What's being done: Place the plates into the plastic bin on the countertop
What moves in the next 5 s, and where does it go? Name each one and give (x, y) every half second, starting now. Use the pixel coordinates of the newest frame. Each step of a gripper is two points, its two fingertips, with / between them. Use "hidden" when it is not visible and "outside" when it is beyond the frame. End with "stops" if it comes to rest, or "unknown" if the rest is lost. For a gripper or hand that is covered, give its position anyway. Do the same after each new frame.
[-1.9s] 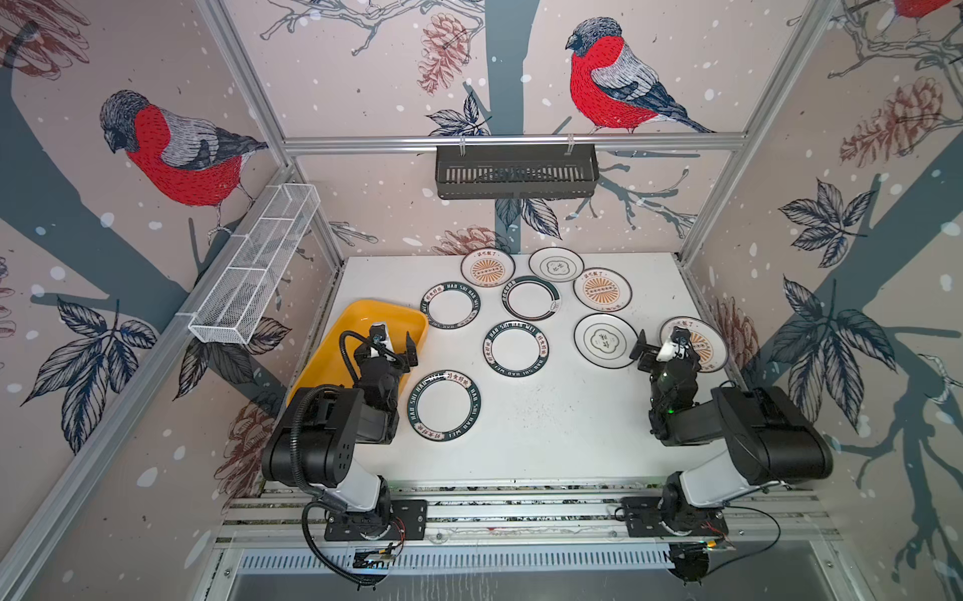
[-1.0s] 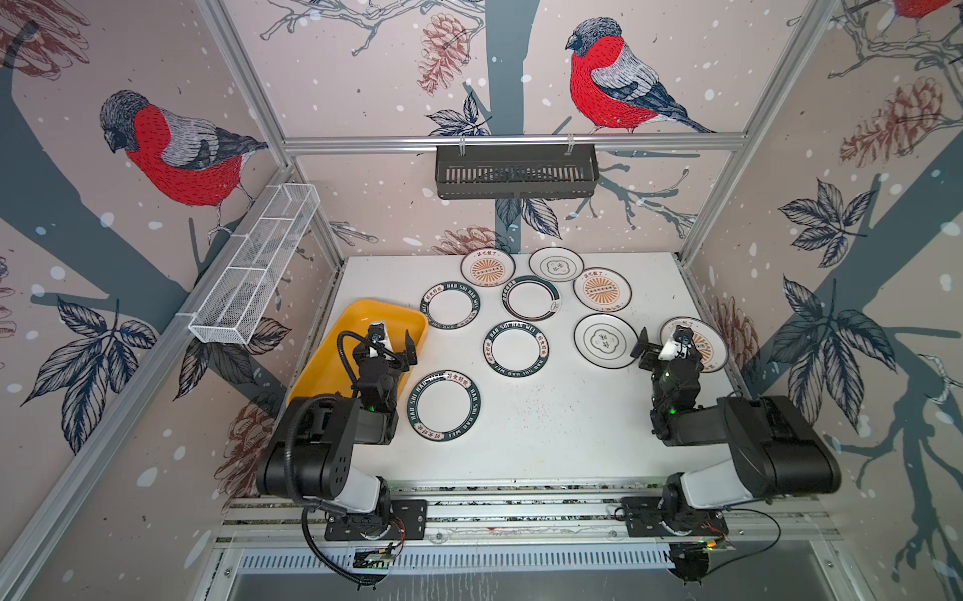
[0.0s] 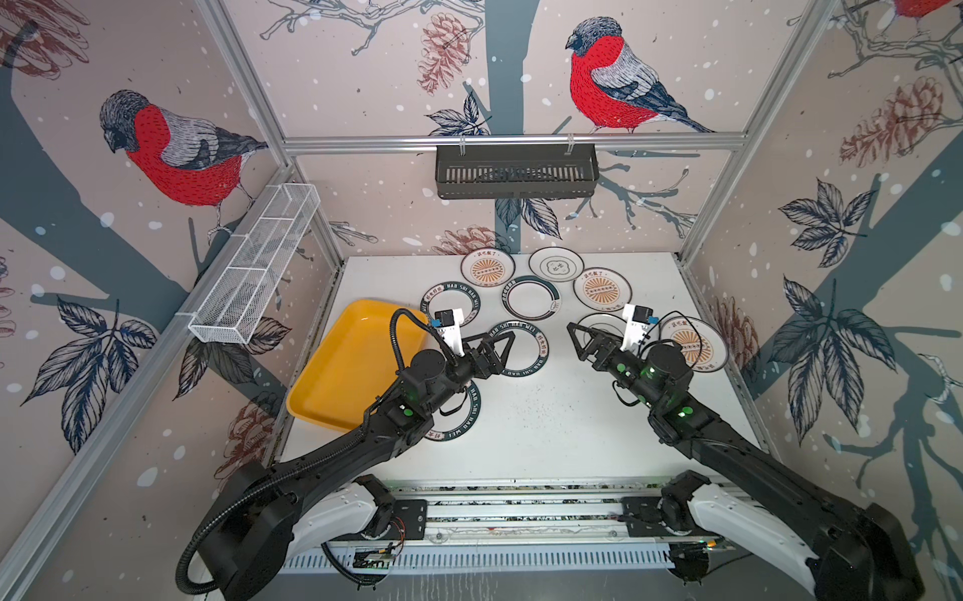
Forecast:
green-rimmed lettered plate: (516, 349) (516, 349) (516, 349) (516, 349) (516, 349) (514, 345) (506, 331) (482, 317) (467, 322) stops
robot's left gripper: (487, 334)/(511, 333) (479, 320)/(505, 316) (460, 329)/(492, 326) (456, 332)/(489, 328) (459, 332)/(491, 329) (457, 332)/(490, 328) (440, 328)/(470, 321) (425, 333)/(450, 325) (432, 334)/(446, 328) (432, 331)/(442, 327) (438, 328)/(440, 328)
robot's right gripper: (570, 325)/(590, 330) (563, 322)/(586, 334) (537, 345)/(558, 358) (533, 354)/(548, 365) (537, 358)/(543, 363) (542, 358)/(543, 359) (539, 335)/(540, 336) (514, 320)/(515, 321) (501, 323)/(502, 324) stops

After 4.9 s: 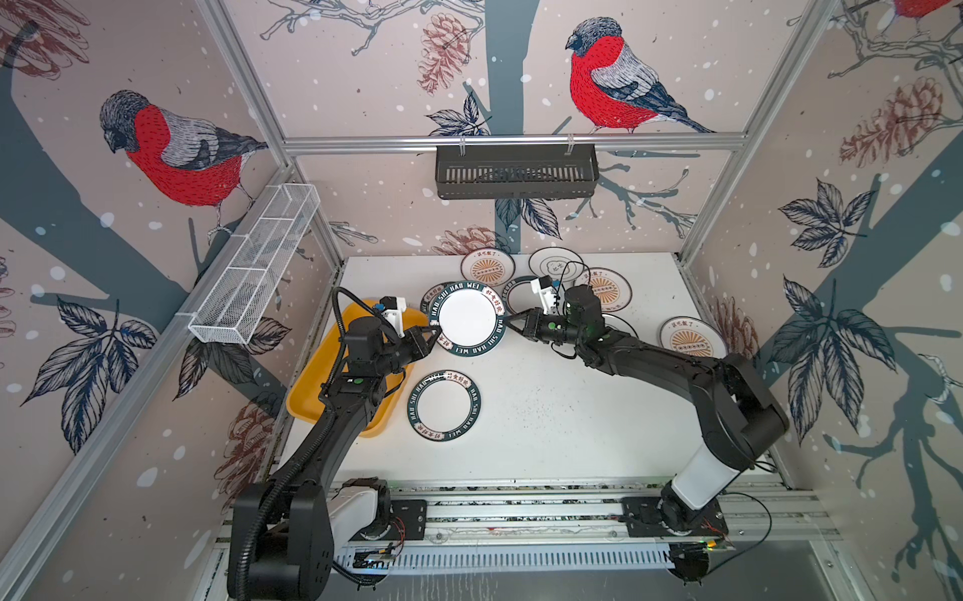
green-rimmed lettered plate: (468, 319) (468, 317) (443, 315) (414, 319) (377, 339) (370, 350) (372, 358) stops
robot's left gripper: (437, 330)/(441, 328) (437, 326)/(439, 326) (424, 326)/(425, 325) (389, 337)/(390, 336) (357, 363)/(357, 362) (353, 375)/(354, 373) (358, 382)/(358, 380) (353, 391)/(356, 379) (336, 395)/(348, 365) (323, 382)/(341, 349) (360, 355)/(380, 331)
robot's right gripper: (503, 320)/(504, 321) (502, 317)/(506, 320) (501, 307)/(515, 315) (517, 300)/(534, 307) (526, 302)/(544, 308) (534, 307)/(551, 315) (540, 306)/(556, 315) (544, 305)/(559, 314) (544, 305)/(560, 314) (544, 305)/(560, 315) (527, 316)/(546, 324)

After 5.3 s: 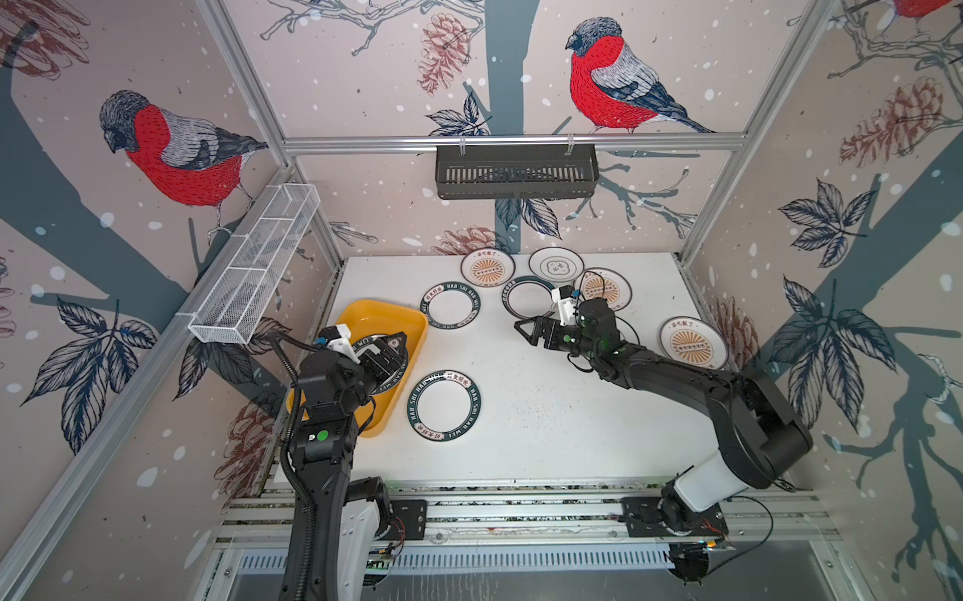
green-rimmed lettered plate: (444, 406) (444, 406) (444, 406) (444, 406) (444, 406) (447, 404) (454, 400) (472, 364) (488, 330) (490, 320) (487, 322)
robot's left gripper: (382, 355)/(403, 334) (439, 355)/(463, 345) (434, 357)/(461, 346) (428, 362)/(457, 351) (426, 361)/(454, 349) (425, 360)/(454, 349) (424, 357)/(452, 346) (420, 351)/(449, 341) (431, 345)/(455, 336) (449, 338)/(463, 333) (457, 334)/(462, 332)
robot's right gripper: (516, 324)/(537, 329) (500, 348)/(522, 345) (480, 376)/(498, 369) (466, 386)/(479, 379) (467, 389)/(474, 386) (473, 387)/(475, 387) (479, 378)/(480, 378) (499, 348)/(500, 348) (521, 316)/(522, 317) stops

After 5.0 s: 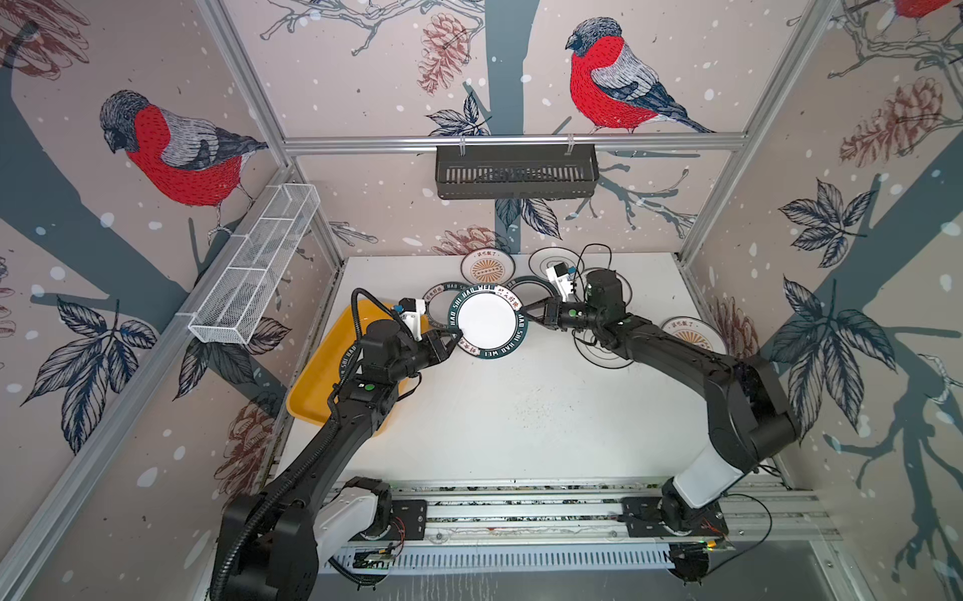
green-rimmed lettered plate: (487, 322) (483, 317) (456, 316) (420, 325) (387, 340) (376, 349) (372, 353) (377, 361) stops
robot's left gripper: (457, 334)/(462, 332) (455, 330)/(456, 330) (428, 332)/(430, 331) (390, 344)/(390, 343) (362, 363)/(363, 362) (357, 373)/(358, 371) (354, 377)/(355, 375) (359, 383)/(360, 381) (359, 384)/(360, 382) (359, 390)/(362, 381) (352, 395)/(362, 366)
robot's right gripper: (520, 310)/(521, 311) (515, 307)/(520, 310) (519, 301)/(530, 305) (521, 299)/(537, 298) (525, 297)/(543, 294) (526, 301)/(544, 297) stops

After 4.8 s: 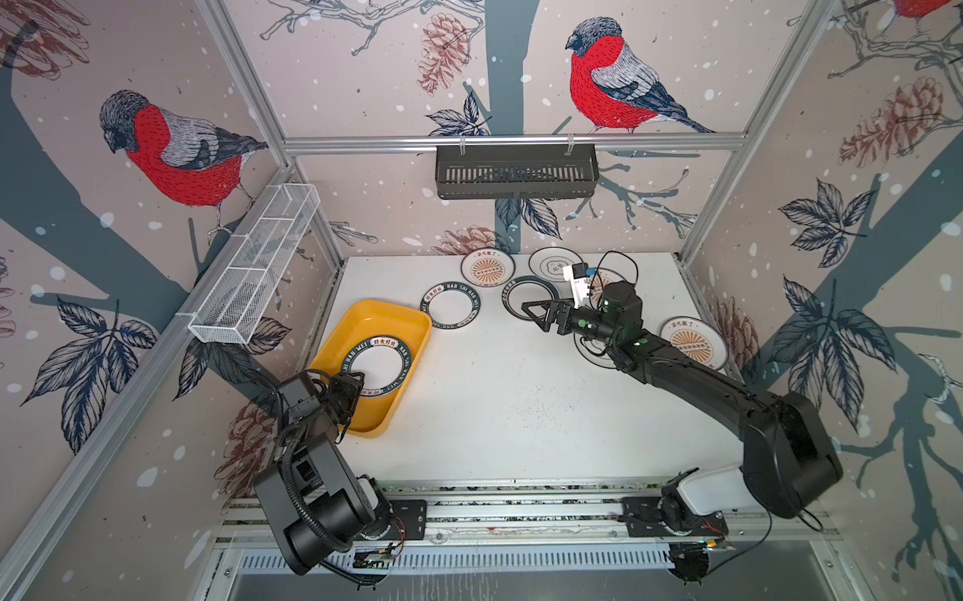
robot's left gripper: (357, 392)/(362, 375) (347, 396)/(360, 365) (346, 385)/(366, 355) (336, 363)/(365, 337) (375, 312)/(403, 299) (473, 316)/(500, 313) (490, 319)/(516, 315) (488, 299)/(511, 296) (505, 296)/(533, 306) (519, 325)/(544, 342) (533, 338)/(555, 355)
robot's right gripper: (523, 306)/(541, 304) (524, 306)/(542, 304) (523, 301)/(544, 302) (531, 294)/(558, 301) (559, 289)/(586, 302) (608, 297)/(632, 318) (635, 310)/(658, 336) (641, 320)/(662, 348) (639, 327)/(657, 354) (622, 340)/(636, 364) (617, 350)/(630, 372)

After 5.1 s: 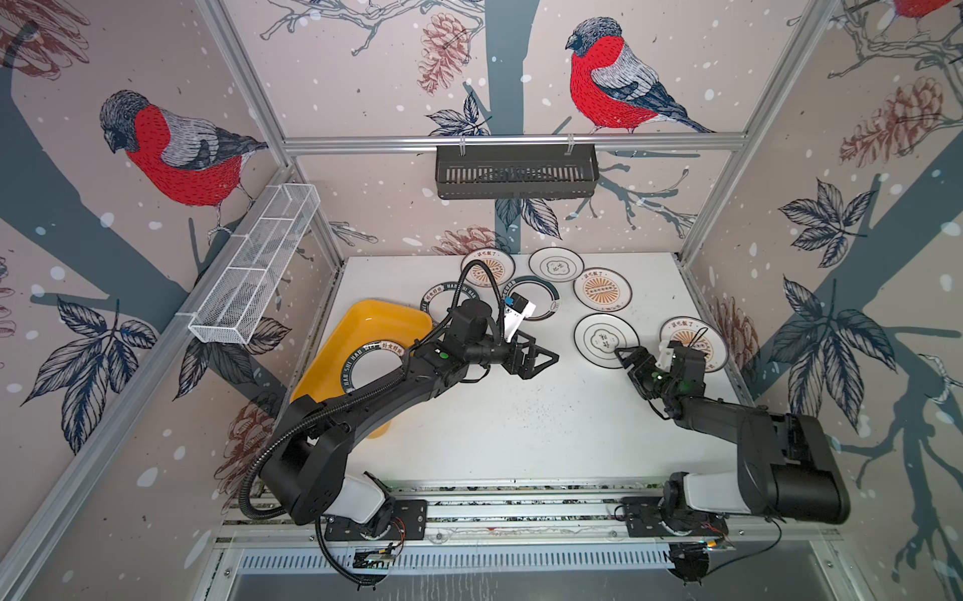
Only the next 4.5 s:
white plate with thin dark rim: (606, 340) (606, 340) (606, 340) (608, 341) (597, 336) (570, 318) (535, 305) (513, 300) stops
robot's left gripper: (536, 341)/(558, 358) (540, 343)/(561, 360) (539, 340)/(560, 357) (538, 340)/(560, 357) (534, 336)/(558, 351) (509, 323)/(537, 330) (477, 320)/(499, 313) (474, 315)/(488, 307) (481, 314)/(484, 312) (481, 311)/(483, 311)
robot's right gripper: (616, 351)/(629, 372) (618, 350)/(627, 371) (621, 365)/(622, 370) (622, 368)/(623, 370) (623, 352)/(624, 354) (601, 333)/(603, 334) (561, 321)/(562, 322) (542, 316)/(543, 317) stops

